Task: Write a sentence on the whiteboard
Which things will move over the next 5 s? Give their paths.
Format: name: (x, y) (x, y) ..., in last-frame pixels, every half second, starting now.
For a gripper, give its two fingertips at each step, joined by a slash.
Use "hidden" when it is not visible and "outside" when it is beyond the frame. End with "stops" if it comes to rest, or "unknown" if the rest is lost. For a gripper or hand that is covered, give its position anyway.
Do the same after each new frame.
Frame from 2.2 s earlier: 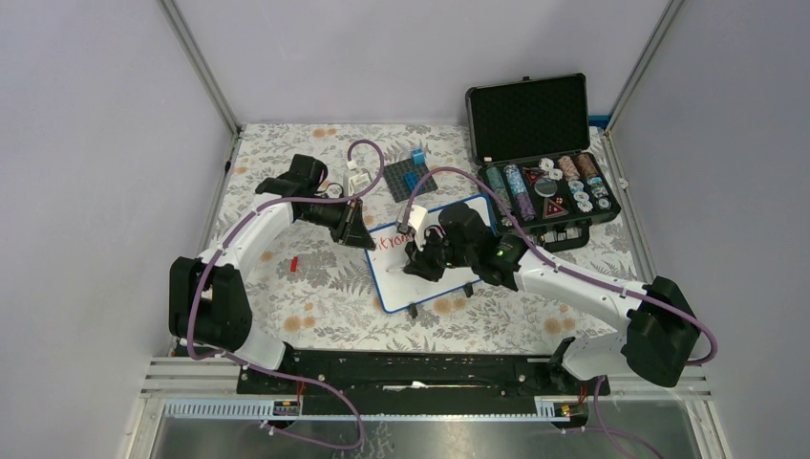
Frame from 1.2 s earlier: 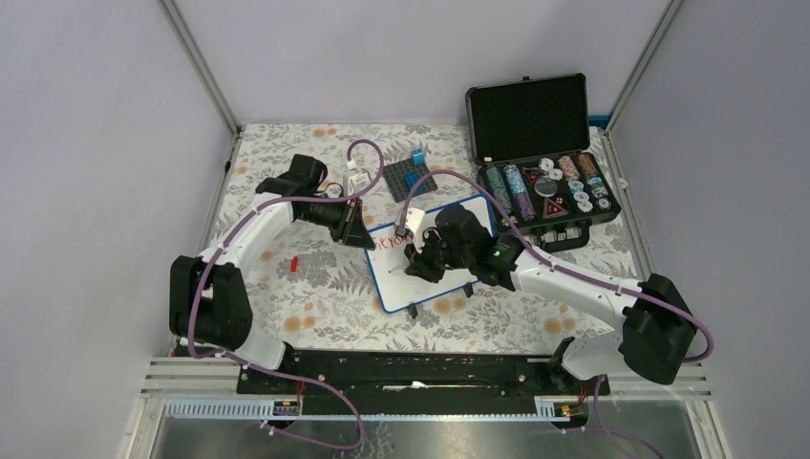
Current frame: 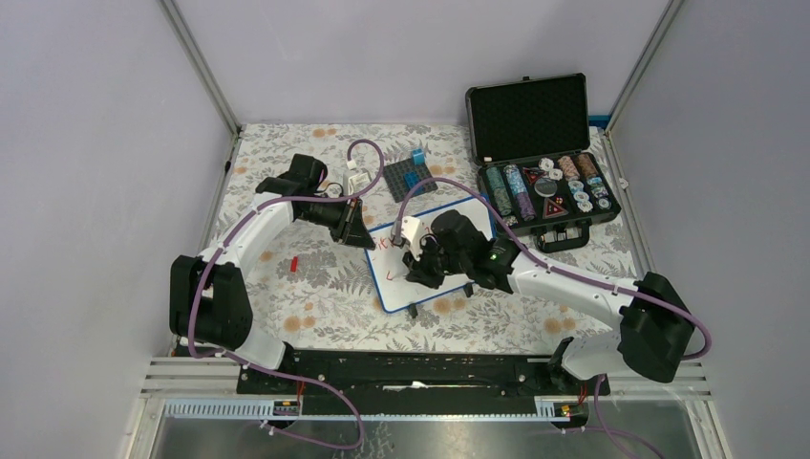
red whiteboard marker: (409, 275) (412, 280) (410, 280) (413, 276) (416, 273) (422, 266) (420, 267) (418, 270) (421, 275) (424, 276) (427, 272)
robot's right gripper: (407, 277)/(409, 273) (411, 280)/(413, 276) (406, 284)/(407, 280) (410, 276)/(412, 273) (413, 274)/(415, 270) (421, 267)/(423, 263) (417, 266)/(418, 262) (415, 268)/(417, 264) (418, 276)/(420, 273) (423, 279)/(425, 275) (425, 273)/(427, 269)

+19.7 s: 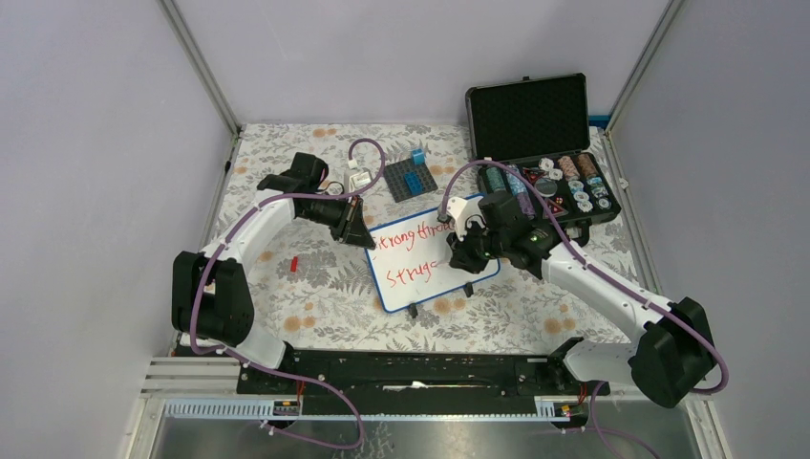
red whiteboard marker: (453, 262) (453, 259) (455, 266) (452, 272) (447, 278) (454, 273) (462, 267) (466, 260) stops
robot's right gripper: (451, 263)/(453, 259) (451, 256)/(453, 252) (453, 265)/(455, 262) (450, 273)/(452, 270) (444, 279)/(446, 276) (449, 275)/(450, 272) (461, 263)/(463, 260) (462, 260)/(464, 258) (459, 253)/(460, 250) stops

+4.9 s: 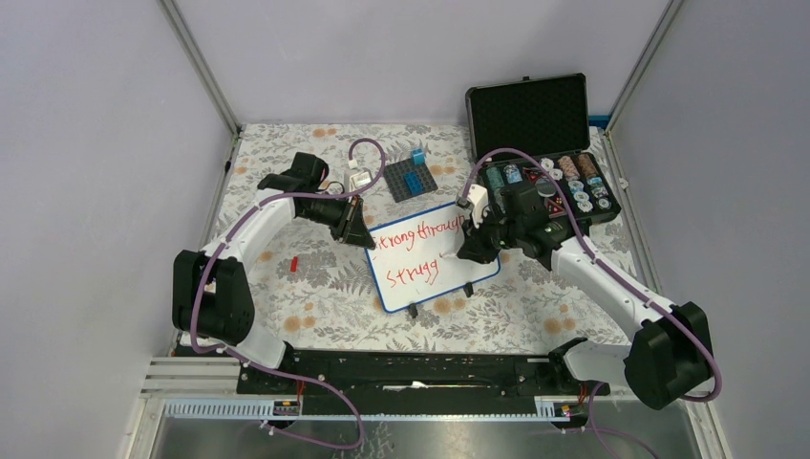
red whiteboard marker: (461, 255) (463, 264) (467, 264) (466, 261) (466, 260) (468, 257) (469, 255) (466, 258) (467, 261) (472, 262) (478, 257)
robot's right gripper: (458, 254)/(460, 251) (460, 264)/(462, 261) (465, 264)/(466, 261) (464, 260)/(466, 257) (464, 259)/(466, 256) (470, 258)/(472, 255) (468, 254)/(470, 251) (462, 256)/(464, 253) (465, 262)/(467, 260) (471, 262)/(473, 259) (476, 259)/(478, 256)

